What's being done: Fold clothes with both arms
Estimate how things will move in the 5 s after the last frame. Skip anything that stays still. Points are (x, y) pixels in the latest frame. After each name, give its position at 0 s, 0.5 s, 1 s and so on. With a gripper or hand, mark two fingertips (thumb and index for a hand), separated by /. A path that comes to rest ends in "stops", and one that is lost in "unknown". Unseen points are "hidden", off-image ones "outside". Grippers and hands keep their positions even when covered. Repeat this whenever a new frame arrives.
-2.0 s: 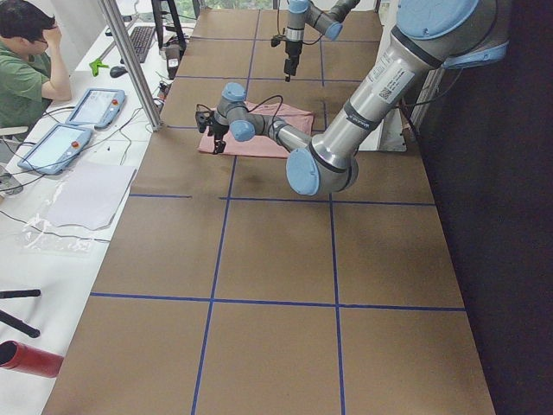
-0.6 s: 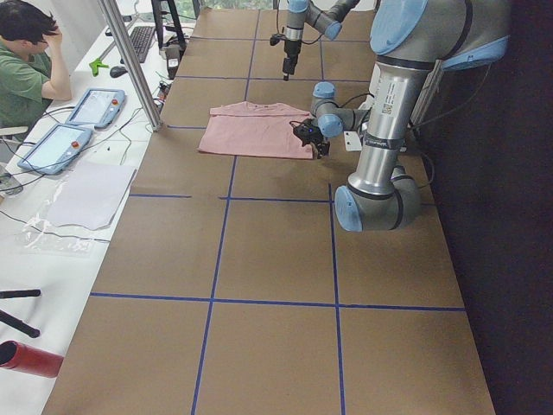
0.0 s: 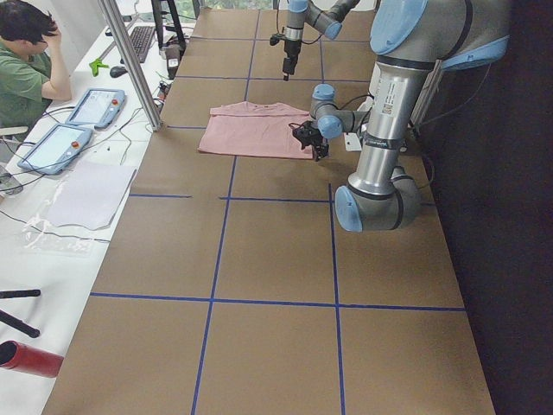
person's hand: (44, 37)/(51, 24) (42, 33)/(47, 22) (41, 30)/(43, 20) (48, 31)/(51, 21) (56, 32)/(61, 22) (53, 33)/(58, 23) (50, 31)/(54, 22) stops
robot's left gripper: (316, 161)/(303, 150) (315, 161)/(304, 152) (312, 158)/(310, 156) (312, 152)/(311, 152) stops
robot's right gripper: (285, 81)/(290, 75) (284, 80)/(290, 75) (284, 79)/(289, 74) (284, 79)/(289, 74) (290, 86)/(296, 80) (297, 102)/(305, 94) (301, 111)/(309, 102) (300, 117)/(308, 107) (301, 117)/(307, 110) (301, 115)/(304, 112) (301, 112)/(302, 112)

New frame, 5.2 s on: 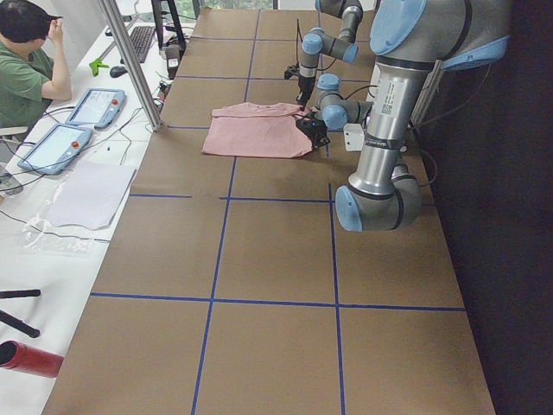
pink shirt: (259, 131) (268, 131) (277, 131) (277, 131) (272, 132) (267, 133) (261, 134) (255, 133) stops
robot's left gripper: (313, 150)/(313, 150) (324, 145)/(324, 145) (337, 133)/(336, 133) (318, 128)/(317, 128) (291, 132)/(290, 132) (283, 131)/(283, 131) (239, 138)/(239, 137) (216, 151)/(208, 141) (220, 152)/(207, 136) (212, 158)/(201, 140) (204, 170)/(195, 151)
robot's right gripper: (301, 111)/(301, 110) (307, 104)/(307, 104) (317, 102)/(317, 101) (306, 100)/(307, 99) (290, 100)/(290, 99) (280, 104)/(281, 103) (248, 106)/(249, 106) (219, 105)/(228, 101) (215, 100)/(226, 94) (230, 107)/(238, 99) (244, 115)/(248, 103)

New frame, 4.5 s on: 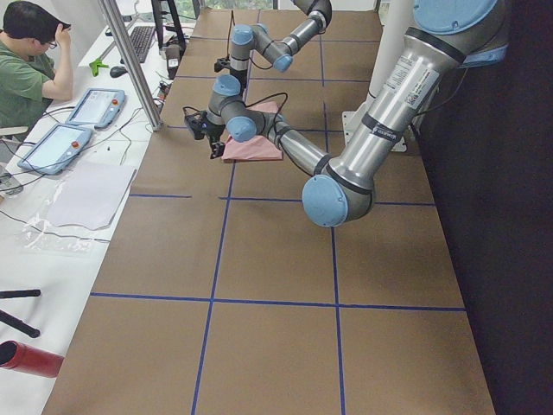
person's hand: (57, 34)/(60, 24) (57, 34)/(60, 24) (57, 34)/(60, 24) (57, 34)/(60, 24) (57, 34)/(60, 24) (57, 34)/(60, 24) (57, 34)/(60, 24) (52, 38)/(54, 29) (44, 44)/(44, 38) (36, 51)/(33, 47) (33, 53)/(29, 50)
robot's left gripper: (212, 158)/(201, 140) (204, 170)/(195, 151) (204, 170)/(194, 152) (204, 170)/(195, 151) (207, 165)/(199, 146) (208, 163)/(207, 143) (195, 200)/(202, 178) (200, 263)/(216, 238) (217, 291)/(233, 264) (223, 301)/(237, 273) (224, 302)/(238, 274)
robot's right gripper: (230, 107)/(238, 99) (244, 115)/(248, 103) (248, 121)/(248, 107) (231, 107)/(230, 92) (222, 73)/(223, 61) (236, 32)/(234, 22) (254, 9)/(252, 1) (263, 4)/outside (262, 1)/outside (262, 1)/outside (268, 8)/(269, 2)

